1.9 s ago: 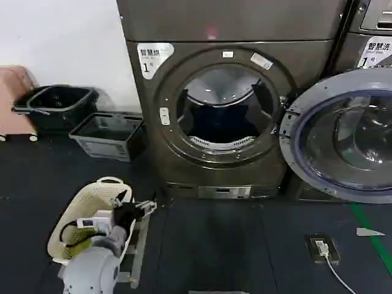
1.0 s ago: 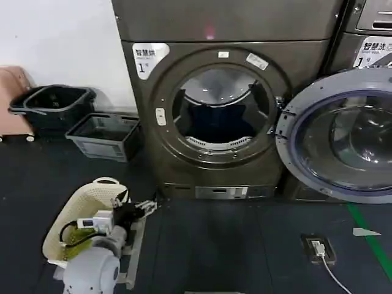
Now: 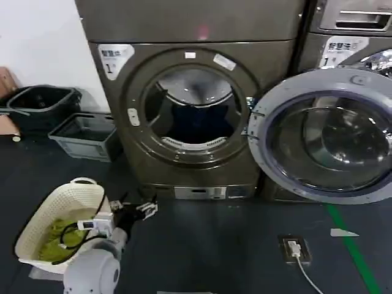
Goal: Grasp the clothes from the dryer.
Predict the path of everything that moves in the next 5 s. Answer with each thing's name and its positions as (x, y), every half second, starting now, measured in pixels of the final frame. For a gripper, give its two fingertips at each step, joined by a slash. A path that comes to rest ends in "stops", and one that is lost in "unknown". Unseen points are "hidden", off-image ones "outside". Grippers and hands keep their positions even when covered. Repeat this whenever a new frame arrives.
dark blue clothes: (200, 122) (194, 122) (188, 122) (182, 122) (182, 123) (181, 128) (179, 134) (180, 139) (180, 145) (176, 154) (170, 166)

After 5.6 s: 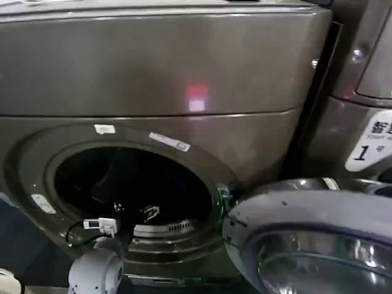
dark blue clothes: (162, 181) (162, 187) (162, 189) (162, 189) (162, 189) (162, 189) (162, 189) (162, 190) (162, 188) (163, 184) (164, 182)
black two-finger gripper: (130, 195)/(158, 198) (135, 191)/(161, 193) (141, 176)/(166, 178) (137, 163)/(168, 167) (139, 164)/(170, 172) (135, 178)/(165, 188) (133, 189)/(161, 197) (138, 191)/(160, 198) (149, 189)/(154, 190) (151, 179)/(156, 181) (153, 174)/(157, 176)

